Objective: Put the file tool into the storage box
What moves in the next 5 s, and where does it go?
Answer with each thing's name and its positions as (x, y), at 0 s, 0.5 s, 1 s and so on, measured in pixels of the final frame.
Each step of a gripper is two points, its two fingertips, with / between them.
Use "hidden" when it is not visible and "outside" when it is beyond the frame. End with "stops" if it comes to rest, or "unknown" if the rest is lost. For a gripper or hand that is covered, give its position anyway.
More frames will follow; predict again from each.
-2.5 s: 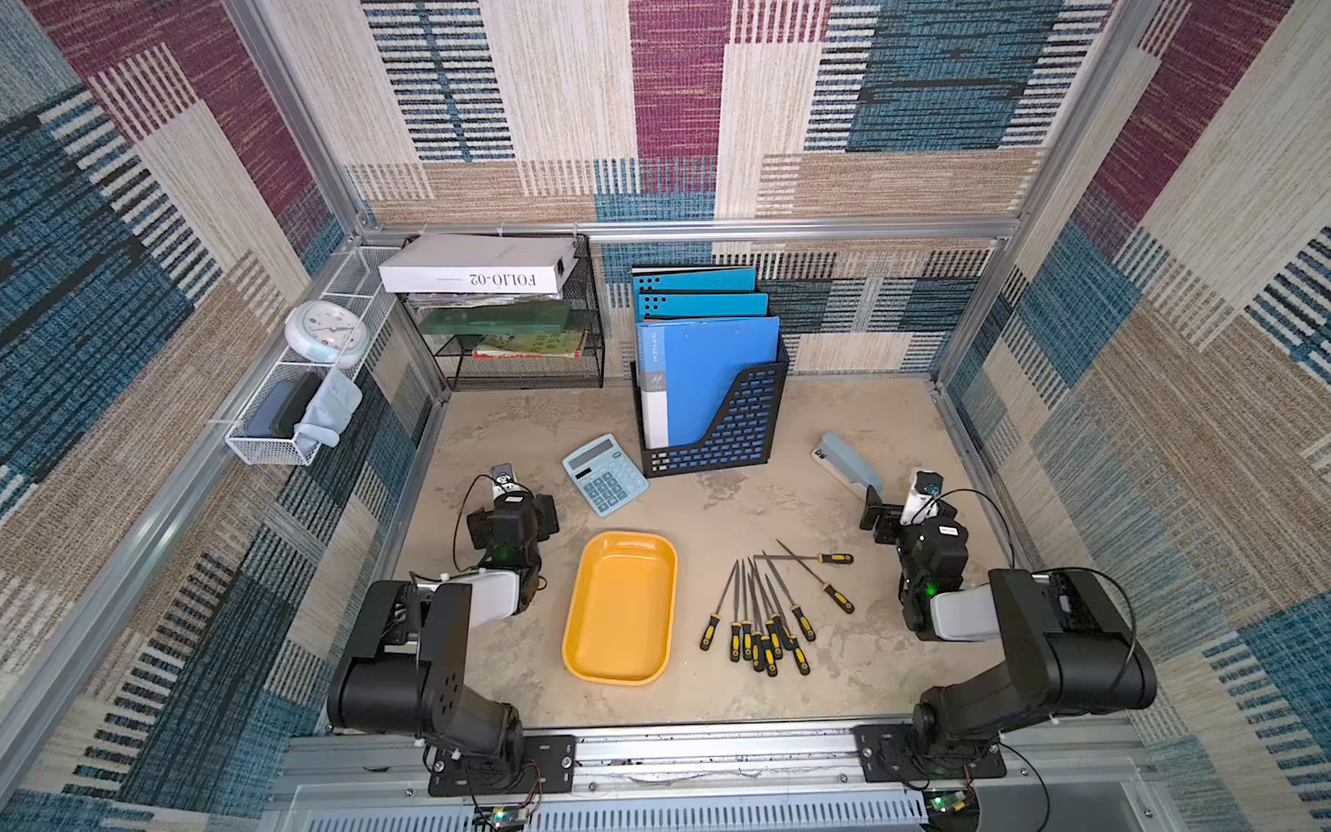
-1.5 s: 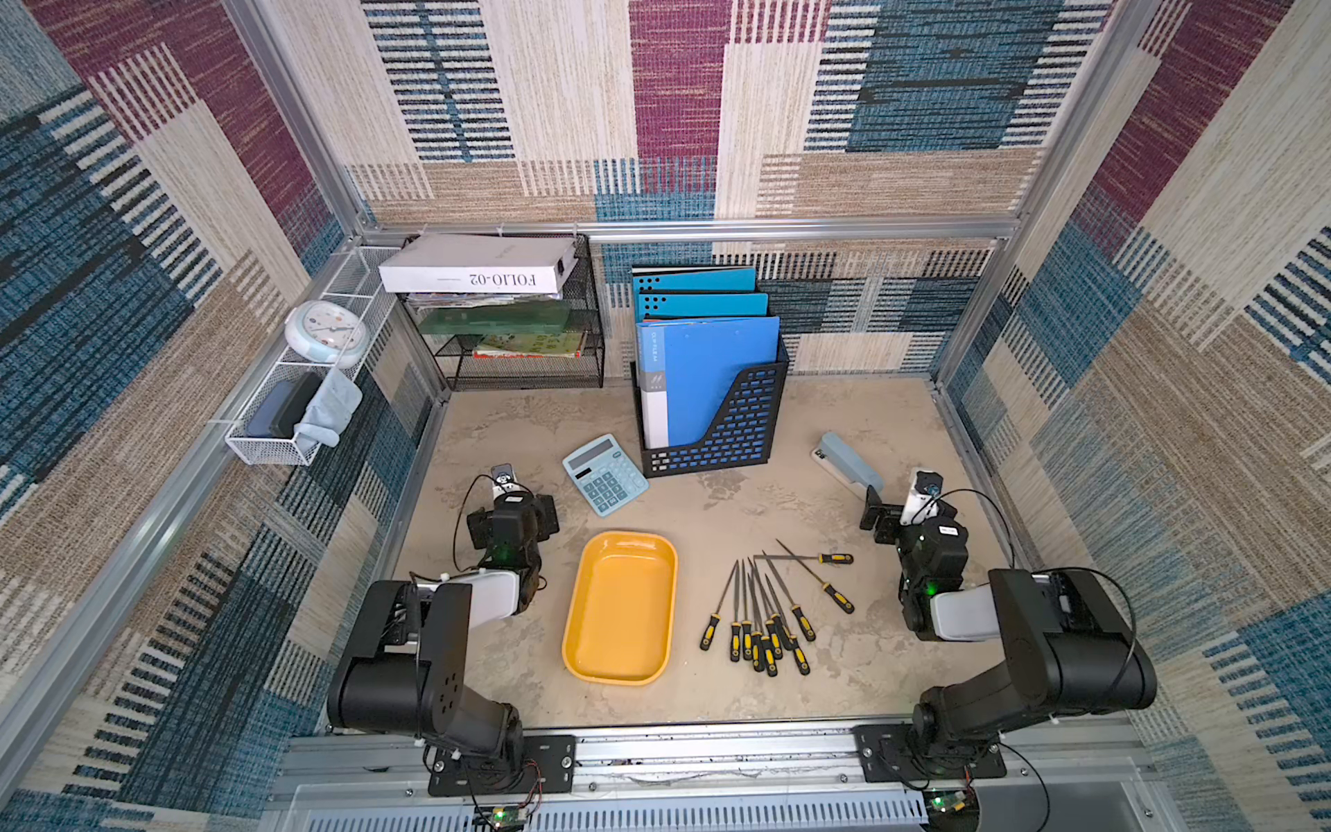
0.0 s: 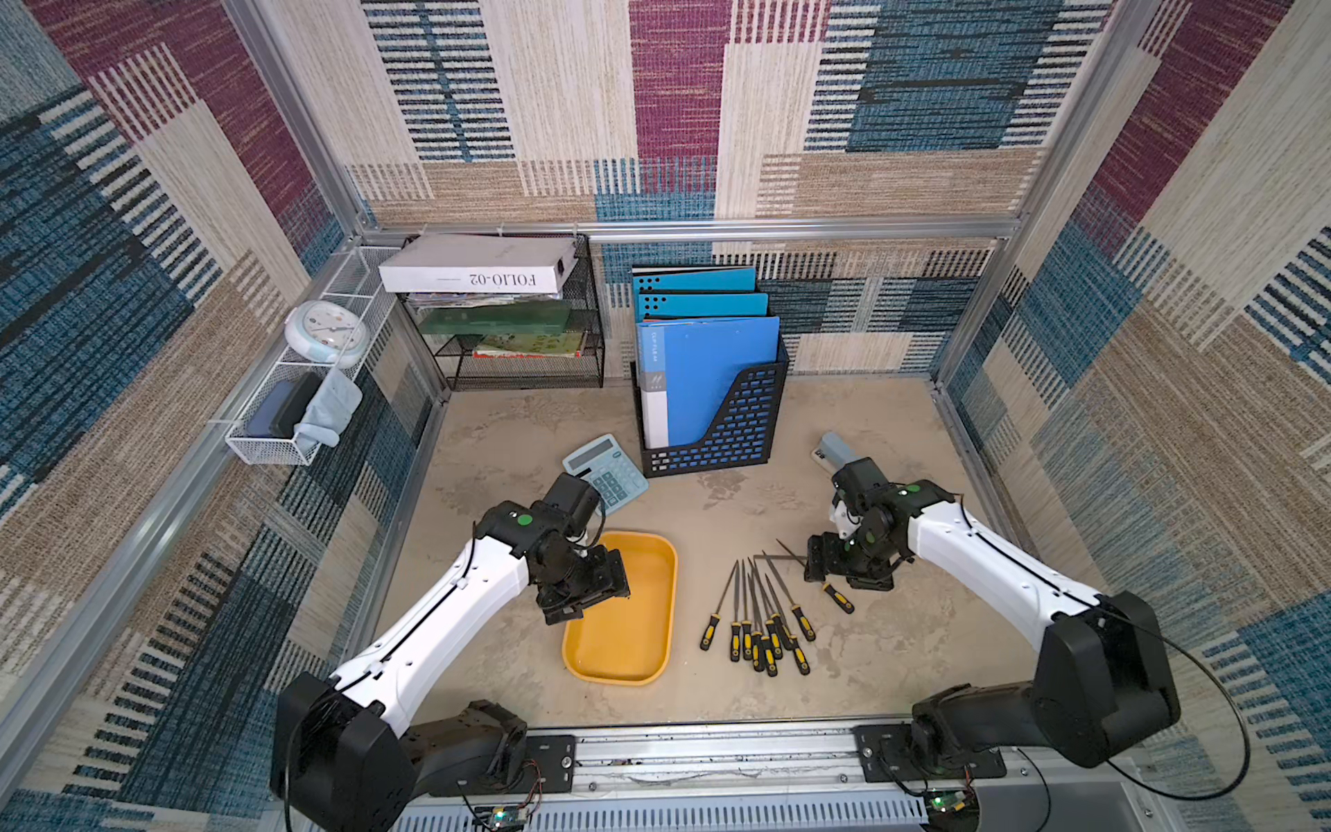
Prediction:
file with black-yellow handle: (817, 578) (817, 578) (817, 578) (815, 582) (782, 541) (720, 555) (705, 555) (686, 557) (611, 603) (603, 624) (601, 630)
robot's left gripper: (583, 613)/(628, 592) (586, 621)/(631, 601) (588, 620)/(629, 603) (594, 608)/(632, 594) (648, 552)/(681, 530) (691, 538)/(718, 515) (699, 537)/(707, 530) (684, 534)/(686, 533) (619, 574)/(621, 574) (609, 600)/(612, 600) (602, 613)/(615, 614)
robot's right gripper: (806, 577)/(851, 584) (810, 590)/(847, 591) (819, 601)/(841, 598) (816, 608)/(823, 607) (783, 568)/(790, 567) (718, 579)/(724, 578) (703, 579)/(709, 579) (683, 575)/(697, 575) (717, 559)/(754, 569) (760, 604)/(794, 611) (789, 625)/(822, 626)

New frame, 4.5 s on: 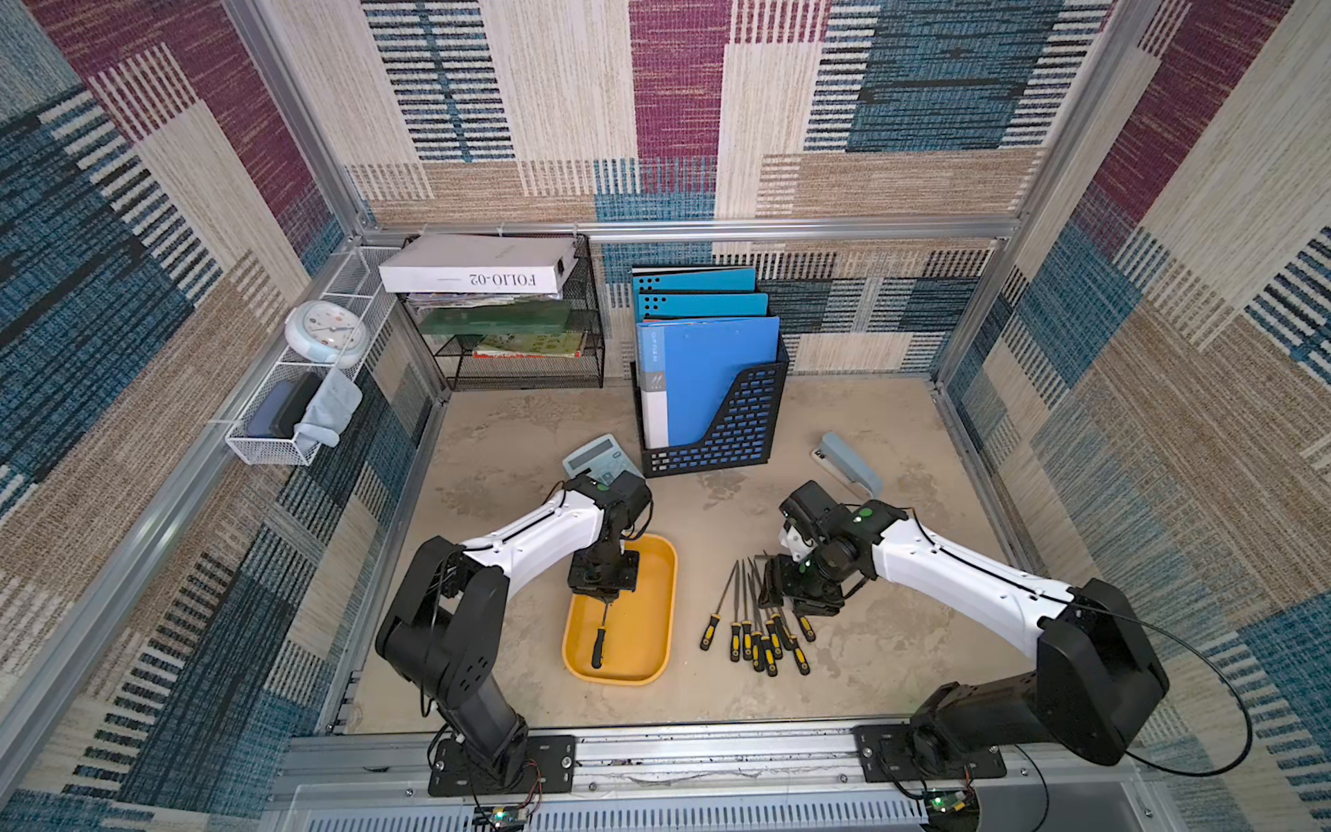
file with black-yellow handle: (790, 599) (790, 599) (790, 599) (796, 582) (778, 570) (739, 555) (715, 558) (659, 587) (629, 615) (621, 628) (620, 630)
robot's left gripper: (609, 600)/(612, 600) (602, 613)/(615, 614) (608, 587)/(629, 587) (632, 543)/(657, 540) (681, 532)/(704, 522) (706, 537)/(727, 523) (710, 532)/(716, 528) (662, 547)/(664, 546) (633, 580)/(635, 579) (621, 595)/(630, 595) (619, 589)/(636, 587)
robot's right gripper: (760, 604)/(794, 611) (789, 625)/(822, 626) (800, 627)/(818, 626) (801, 611)/(810, 609) (779, 605)/(787, 605) (734, 582)/(740, 583) (713, 593)/(720, 594) (704, 564)/(734, 570) (806, 540)/(847, 547) (808, 553)/(847, 548) (795, 571)/(830, 562)

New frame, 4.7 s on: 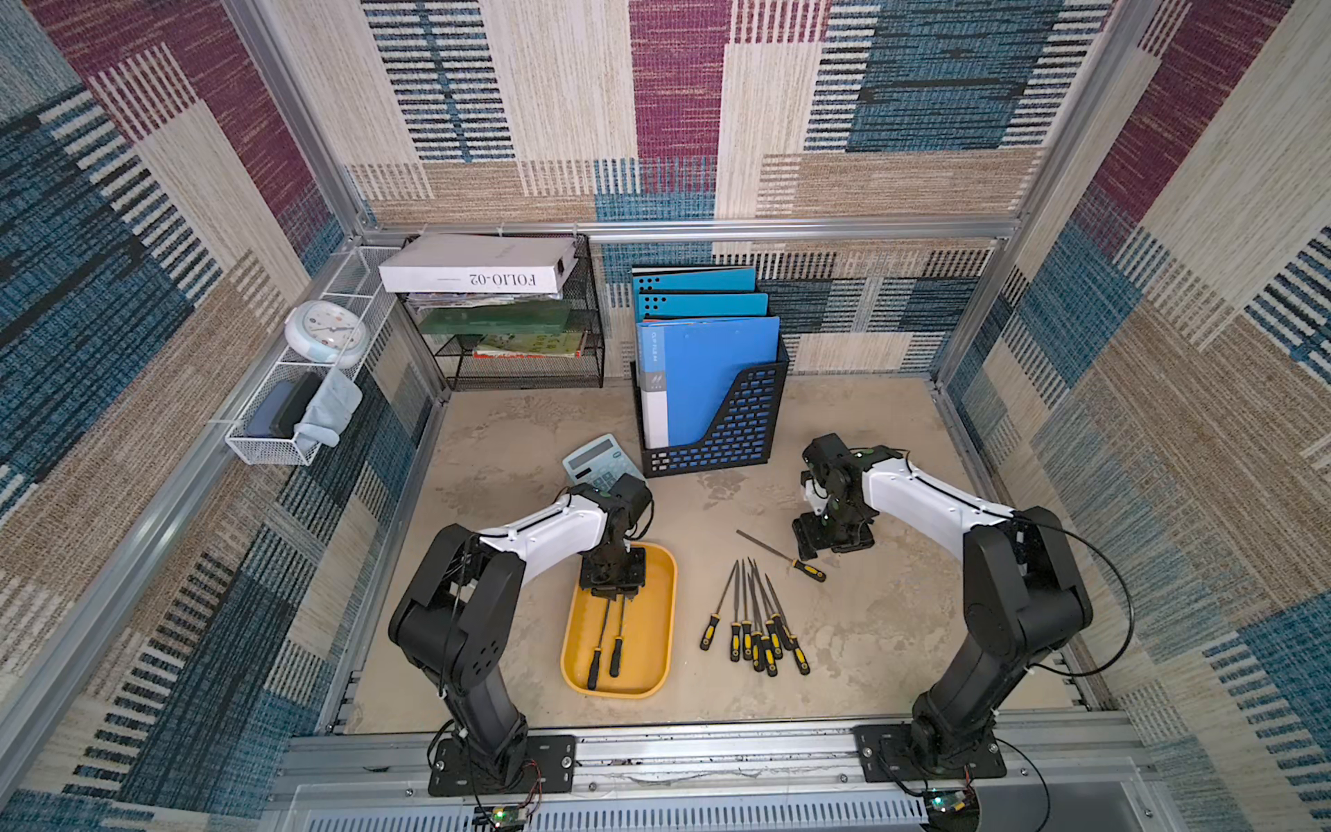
file with black-yellow handle: (784, 557) (785, 555) (783, 552) (759, 542) (722, 549) (712, 551) (706, 559) (686, 569) (658, 588) (634, 619) (639, 638)
robot's left gripper: (616, 597)/(633, 596) (621, 579)/(639, 577) (626, 559)/(644, 557) (664, 534)/(685, 525) (687, 533)/(706, 521) (686, 534)/(703, 523) (686, 538)/(703, 528) (685, 534)/(686, 533) (652, 543)/(654, 542) (653, 585)/(655, 585) (642, 603)/(648, 603)
robot's right gripper: (802, 557)/(840, 550) (794, 575)/(826, 565) (800, 580)/(809, 577) (766, 569)/(774, 566) (722, 578)/(729, 576) (709, 583)/(716, 583) (707, 583)/(714, 583) (690, 597)/(697, 597) (685, 564)/(713, 566) (740, 591)/(770, 596) (770, 625)/(798, 626)

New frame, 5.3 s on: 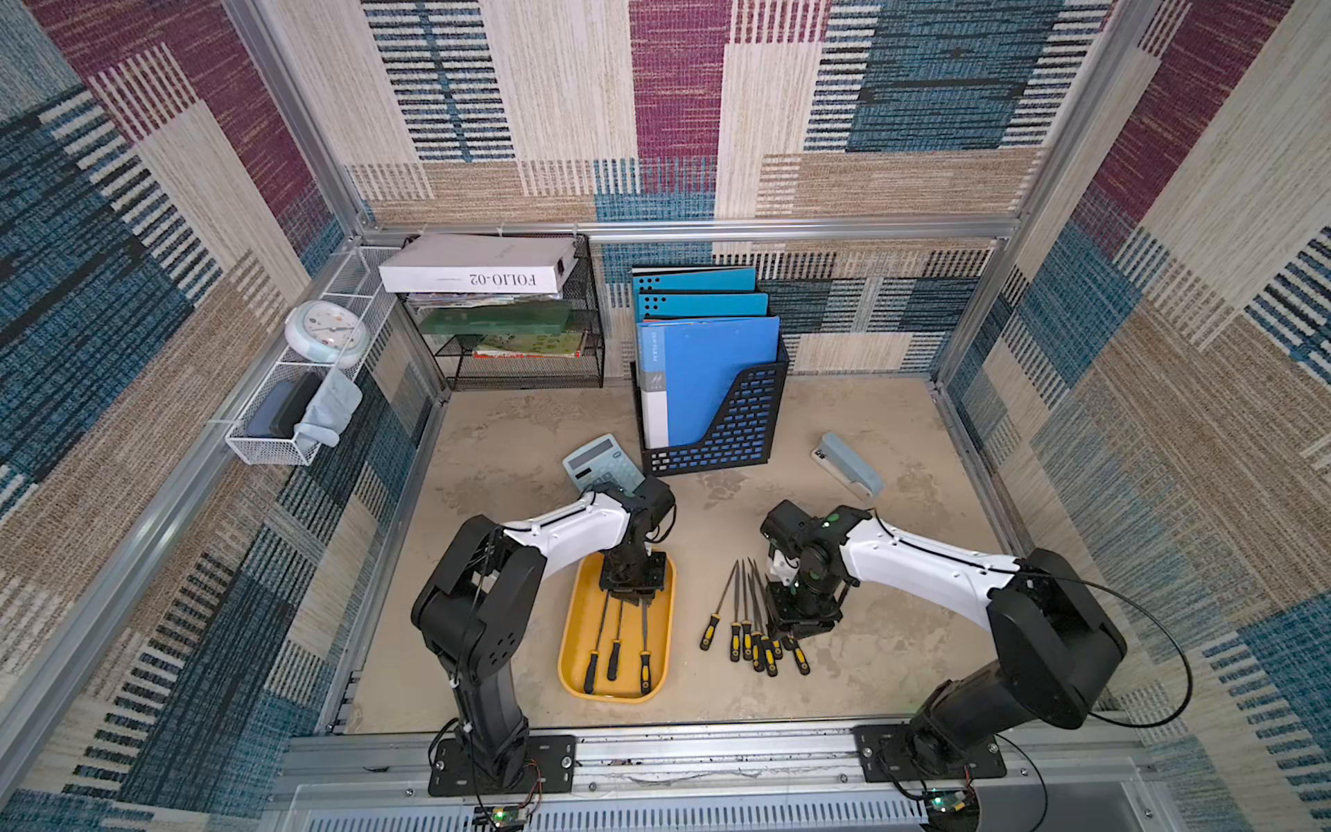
file with black-yellow handle: (774, 609) (774, 609) (774, 598) (756, 563) (720, 562) (681, 575) (610, 601) (602, 616) (604, 637) stops
file with black-yellow handle: (788, 628) (788, 628) (792, 630) (792, 630) (792, 630) (792, 630) (792, 630) (792, 630) (792, 630) (795, 630) (783, 591)
robot's left gripper: (639, 602)/(651, 602) (646, 580)/(659, 579) (648, 563)/(661, 563) (678, 544)/(698, 537) (699, 540)/(718, 530) (695, 539)/(697, 538) (618, 562)/(620, 562) (605, 596)/(608, 596) (604, 608)/(613, 609) (605, 587)/(622, 587) (632, 542)/(654, 537)
robot's right gripper: (770, 637)/(795, 636) (778, 638)/(793, 636) (780, 629)/(790, 627) (760, 596)/(769, 595) (721, 597)/(730, 597) (701, 596)/(710, 596) (706, 569)/(737, 572) (759, 619)/(795, 622) (782, 646)/(813, 648) (791, 665)/(808, 666) (786, 611)/(794, 610)

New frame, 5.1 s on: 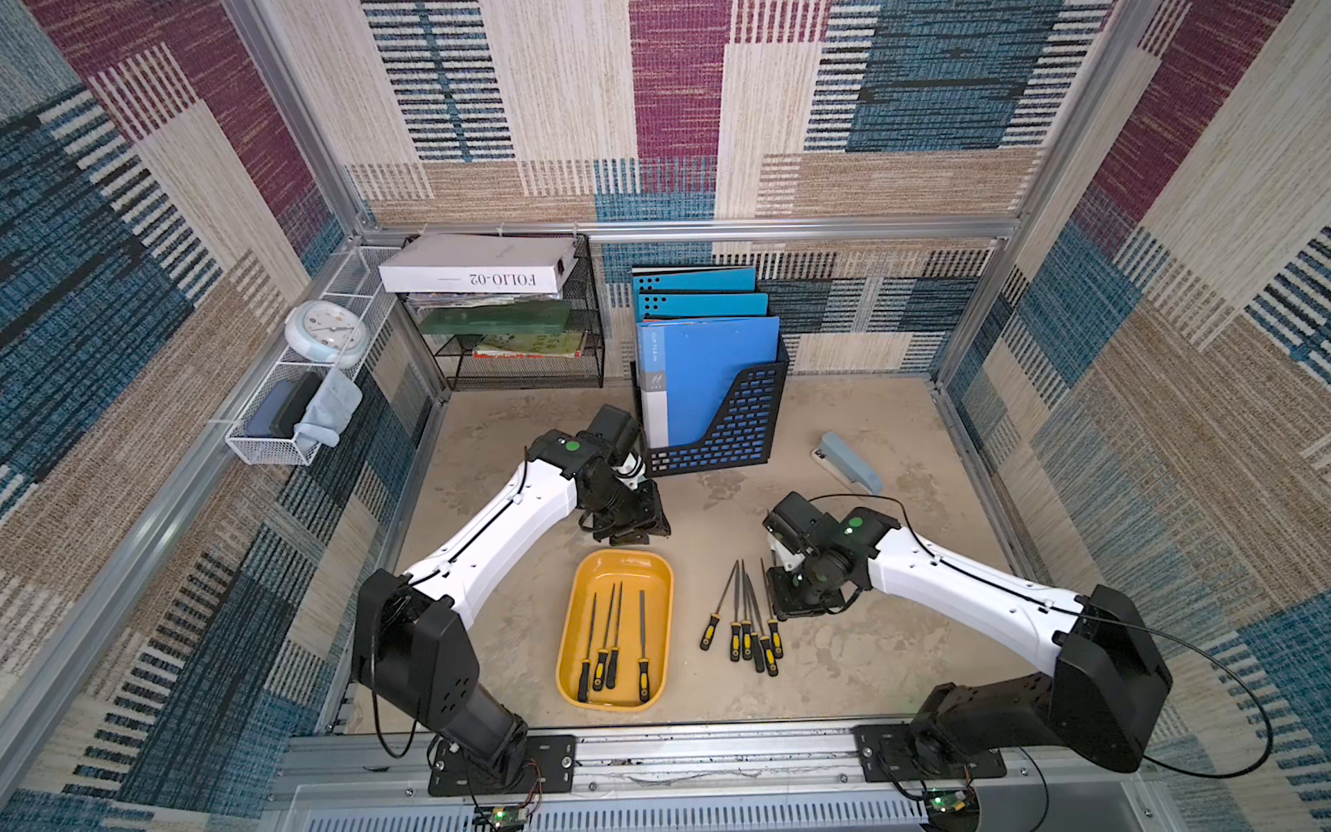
file with black-yellow handle: (778, 576) (709, 566) (703, 570) (699, 572) (694, 575) (682, 585) (628, 605) (606, 623) (585, 641) stops
robot's left gripper: (649, 540)/(670, 532) (679, 543)/(698, 531) (681, 542)/(700, 530) (670, 543)/(689, 531) (678, 535)/(696, 523) (683, 537)/(685, 536) (631, 552)/(633, 551) (583, 588)/(585, 588) (588, 591)/(590, 591) (580, 598)/(597, 599) (584, 580)/(603, 580)
robot's right gripper: (777, 611)/(784, 610) (710, 609)/(717, 608) (700, 612)/(707, 611) (698, 619)/(705, 618) (694, 620)/(701, 619) (690, 621)/(699, 621) (695, 579)/(728, 581) (727, 608)/(762, 613) (742, 627)/(776, 632) (762, 640)/(789, 642) (770, 638)/(787, 639)

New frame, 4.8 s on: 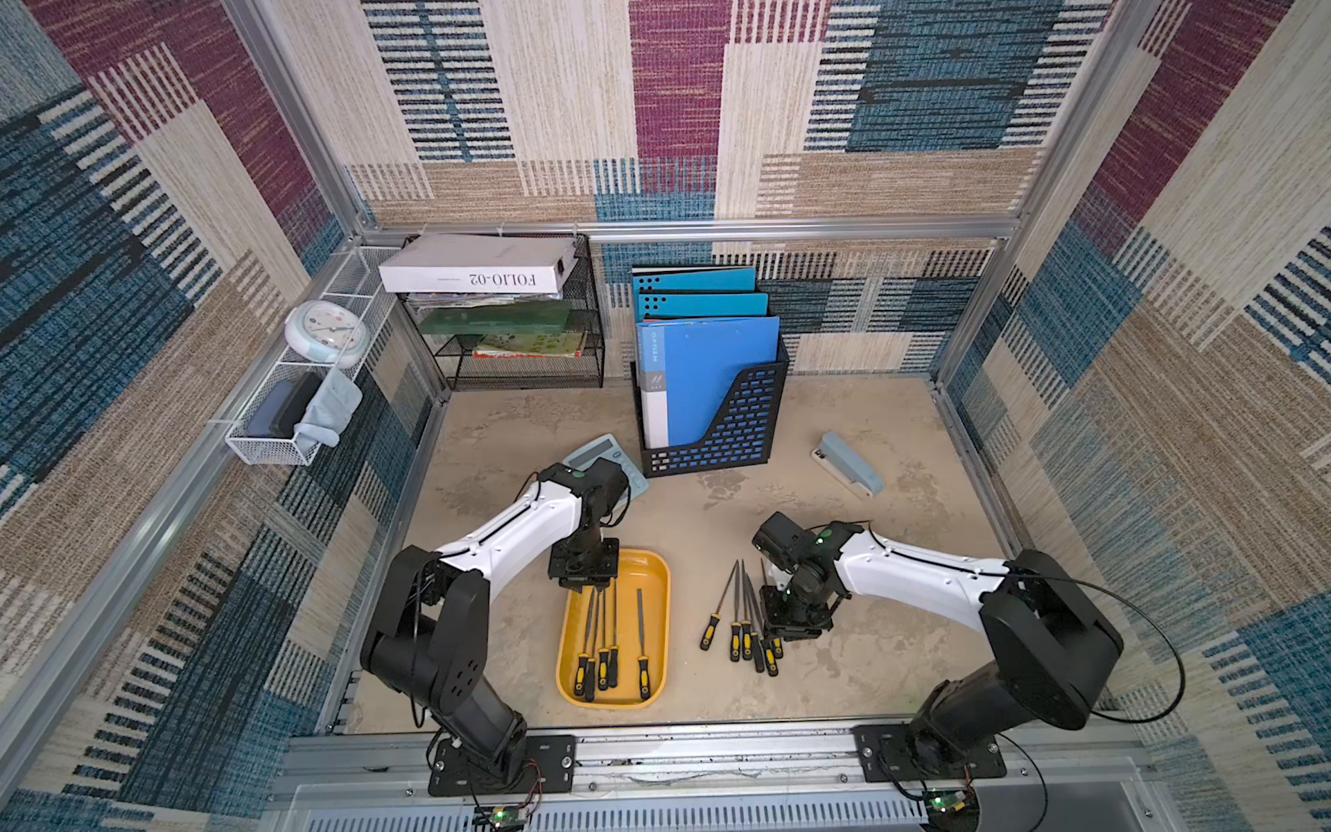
file with black-yellow handle: (772, 614) (779, 609) (754, 582) (717, 566) (696, 573) (672, 593) (635, 624) (626, 637) stops
robot's left gripper: (582, 590)/(601, 589) (589, 568)/(608, 566) (628, 546)/(648, 540) (683, 537)/(702, 525) (694, 542)/(699, 539) (653, 578)/(656, 577) (632, 595)/(634, 595) (628, 610)/(632, 610) (624, 606)/(641, 605) (632, 582)/(651, 580) (631, 581)/(650, 578)
robot's right gripper: (765, 637)/(785, 638) (781, 641)/(791, 641) (762, 600)/(769, 599) (712, 598)/(718, 597) (698, 601)/(704, 600) (709, 573)/(739, 576) (744, 609)/(772, 612) (753, 644)/(779, 645) (761, 663)/(784, 663) (767, 671)/(789, 669) (774, 665)/(787, 663)

